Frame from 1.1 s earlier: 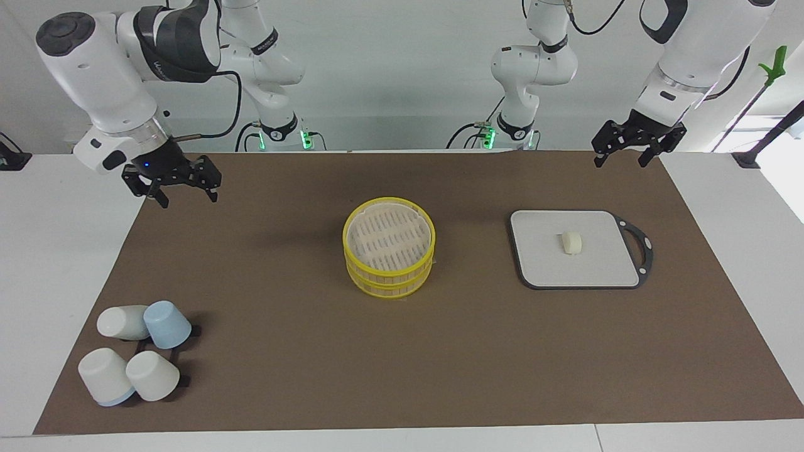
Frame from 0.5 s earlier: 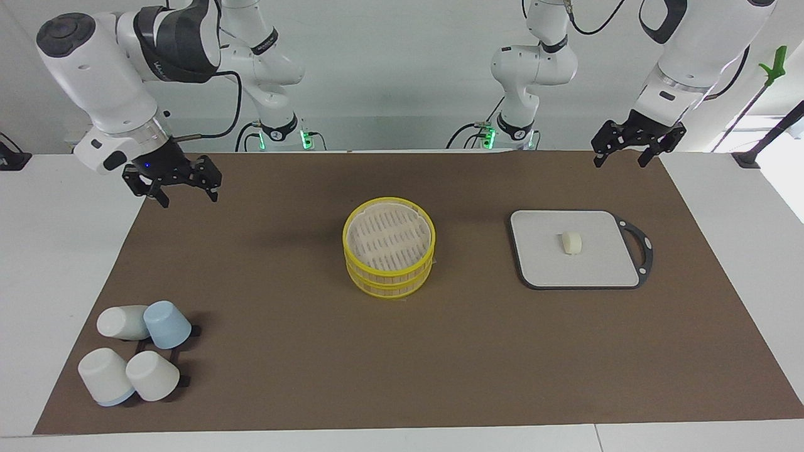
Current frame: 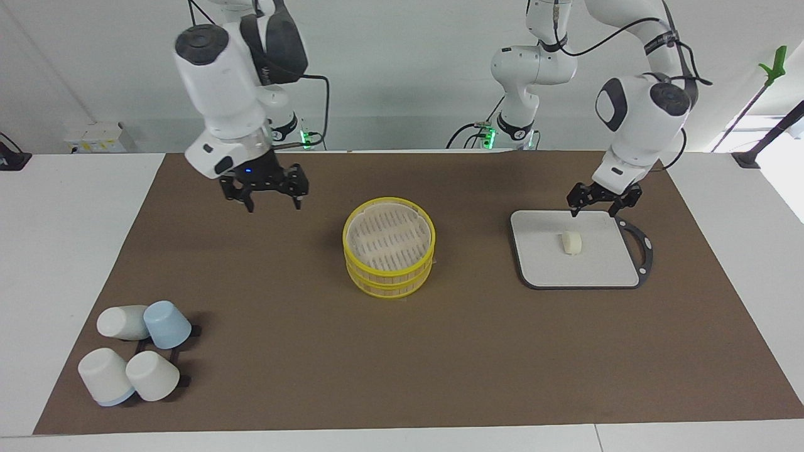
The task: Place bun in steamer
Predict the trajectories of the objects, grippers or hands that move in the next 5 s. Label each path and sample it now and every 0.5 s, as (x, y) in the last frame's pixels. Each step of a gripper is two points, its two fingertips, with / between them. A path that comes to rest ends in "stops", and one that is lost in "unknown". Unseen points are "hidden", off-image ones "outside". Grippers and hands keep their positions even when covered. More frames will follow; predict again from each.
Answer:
small white bun: (572, 242) (572, 242) (572, 242) (585, 231) (605, 208) (602, 198) (522, 212) (419, 234) (396, 241) stops
yellow-rimmed steamer lid: (389, 239) (389, 239) (389, 239) (389, 239) (388, 239) (342, 255) (236, 287) (183, 299) (190, 296) (213, 290) (267, 271)
robot's left gripper: (579, 212)/(614, 211) (556, 237)/(588, 237) (566, 240)/(574, 240) (576, 234)/(583, 234) (603, 193)/(611, 194) (599, 191)/(608, 191) (526, 206)/(534, 205) (406, 234)/(414, 234) (384, 242)/(395, 241) (389, 242)/(421, 236) (509, 214)/(544, 206)
robot's right gripper: (252, 210)/(295, 207) (390, 217)/(428, 219) (414, 228)/(449, 230) (420, 232)/(454, 235) (430, 235)/(438, 237) (399, 249)/(403, 249) (262, 278)/(267, 277) (237, 282)/(242, 282) (242, 279)/(247, 279) (246, 279)/(251, 278) (349, 254)/(353, 255)

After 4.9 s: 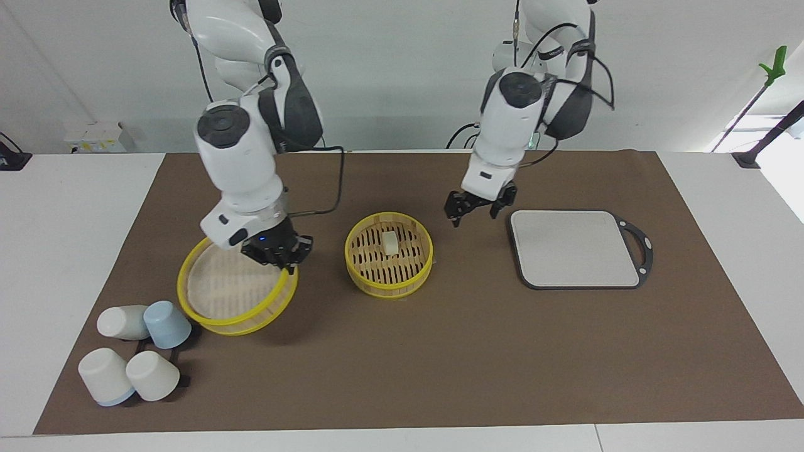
yellow-rimmed steamer lid: (237, 284) (353, 234) (372, 236) (387, 237) stops
robot's left gripper: (474, 222)/(509, 214) (574, 193)/(611, 188) (575, 167)/(613, 165) (578, 163)/(616, 160) (581, 164)/(619, 162) (583, 165)/(622, 164) stops
robot's right gripper: (313, 266)/(318, 266) (398, 237)/(402, 238) (414, 243)/(418, 244) (432, 245)/(436, 246) (431, 247)/(435, 248) (429, 251)/(433, 251) (419, 256)/(440, 260) (273, 238)/(320, 237) (169, 228)/(219, 223) (157, 221)/(203, 218) (162, 213)/(207, 210)

